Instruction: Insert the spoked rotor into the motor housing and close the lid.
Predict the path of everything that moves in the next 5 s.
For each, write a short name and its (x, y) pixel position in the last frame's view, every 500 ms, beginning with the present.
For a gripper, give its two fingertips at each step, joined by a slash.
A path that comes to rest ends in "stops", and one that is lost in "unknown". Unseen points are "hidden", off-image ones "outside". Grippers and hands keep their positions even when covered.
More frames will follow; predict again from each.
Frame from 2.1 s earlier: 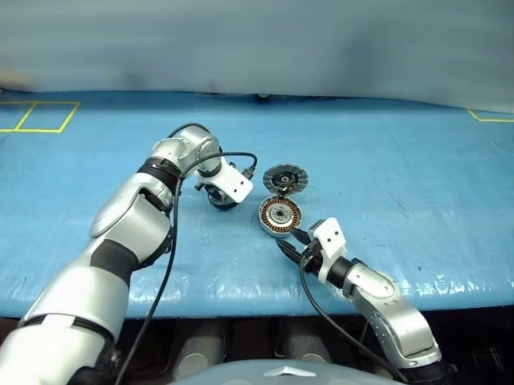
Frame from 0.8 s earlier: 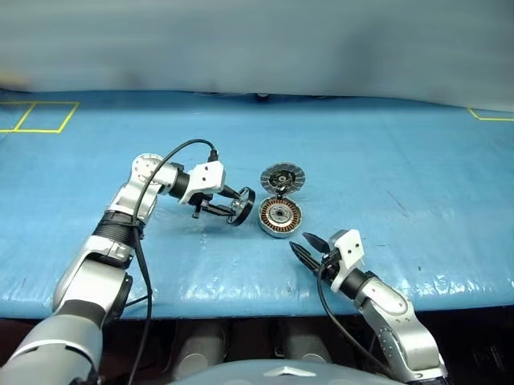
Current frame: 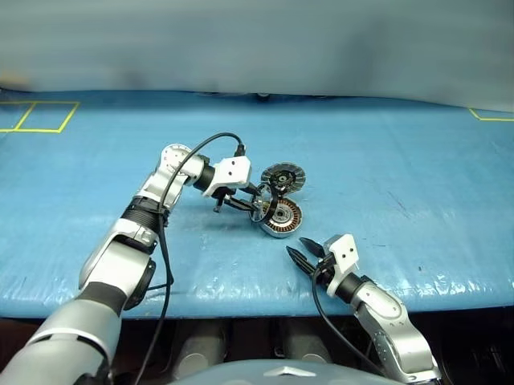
spoked rotor: (264, 203) (273, 203) (278, 209) (280, 213) (280, 213) (279, 215) (278, 216) (279, 217) (276, 218) stops
left gripper: (262, 194)/(256, 209) (272, 193)/(266, 208) (277, 193)/(268, 211) (277, 182)/(271, 209) (257, 197)/(255, 226) (255, 202)/(256, 231) (252, 207)/(257, 235) (250, 210)/(257, 238) (248, 212)/(255, 240) (247, 213)/(254, 241) (244, 216)/(252, 243)
right gripper: (286, 246)/(300, 237) (285, 245)/(299, 237) (286, 246)/(300, 238) (288, 245)/(301, 238) (302, 219)/(305, 217) (292, 218)/(295, 215) (282, 216)/(285, 213) (277, 217)/(280, 213) (268, 219)/(271, 215) (259, 221)/(263, 217) (290, 220)/(293, 218)

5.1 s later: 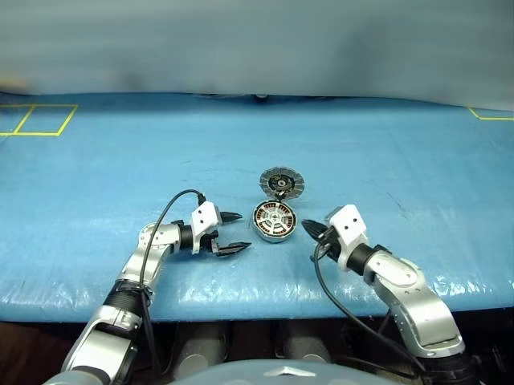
round motor lid: (282, 184) (282, 184) (279, 193) (275, 214) (275, 217) stops
right gripper: (301, 222)/(304, 220) (310, 169)/(314, 167) (275, 179)/(279, 176) (266, 217)/(269, 214) (267, 212)/(271, 206) (260, 214)/(281, 195) (260, 219)/(282, 200) (263, 221)/(282, 204) stops

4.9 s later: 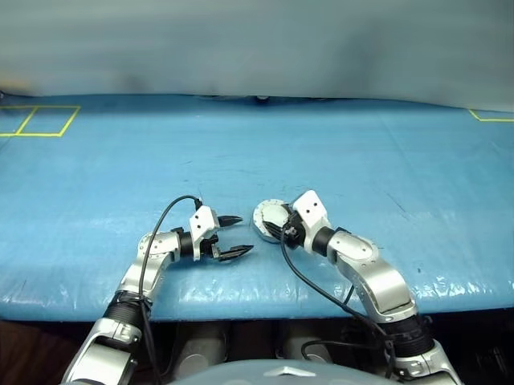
round motor housing: (275, 222) (275, 222) (275, 222) (276, 223) (277, 223) (280, 225) (283, 226) (285, 227) (283, 225) (281, 223) (283, 220)
round motor lid: (275, 219) (275, 219) (275, 219) (276, 219) (277, 220) (280, 221) (283, 222) (285, 223) (283, 221) (281, 220) (283, 215)
left gripper: (244, 219)/(255, 246) (244, 219)/(254, 245) (246, 210)/(257, 234) (254, 210)/(260, 222) (260, 214)/(262, 217) (262, 215)/(265, 218) (265, 217)/(268, 220) (268, 218)/(271, 221) (265, 218)/(269, 221) (263, 219)/(266, 221) (262, 215)/(265, 219)
right gripper: (263, 221)/(282, 205) (263, 222)/(283, 205) (263, 222)/(283, 205) (264, 222)/(284, 206) (265, 223)/(285, 207) (267, 223)/(289, 208) (270, 222)/(295, 210) (282, 217)/(306, 213) (288, 218)/(302, 220) (294, 219)/(299, 227) (298, 216)/(301, 226)

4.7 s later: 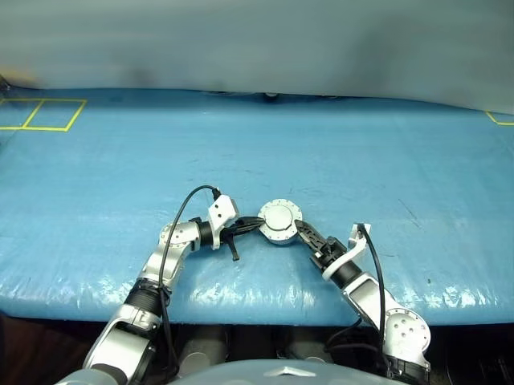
round motor housing: (280, 223) (284, 217) (280, 185) (261, 194) (258, 190) (233, 168) (204, 169) (199, 166) (198, 168) stops
round motor lid: (280, 220) (284, 213) (280, 181) (261, 192) (258, 188) (233, 166) (204, 166) (199, 163) (198, 165) stops
left gripper: (263, 219)/(266, 221) (262, 213)/(265, 217) (257, 195)/(261, 188) (261, 192)/(267, 181) (258, 191)/(264, 180) (233, 170)/(238, 158) (204, 169)/(207, 156) (194, 164)/(199, 146) (177, 153)/(198, 136) (243, 159)/(270, 176) (259, 186)/(277, 215)
right gripper: (295, 220)/(297, 229) (300, 213)/(303, 224) (299, 184)/(300, 195) (279, 192)/(282, 203) (279, 185)/(282, 197) (311, 183)/(311, 195) (329, 181)/(328, 194) (325, 186)/(324, 199) (323, 188)/(323, 201) (321, 197)/(349, 197) (310, 210)/(339, 201)

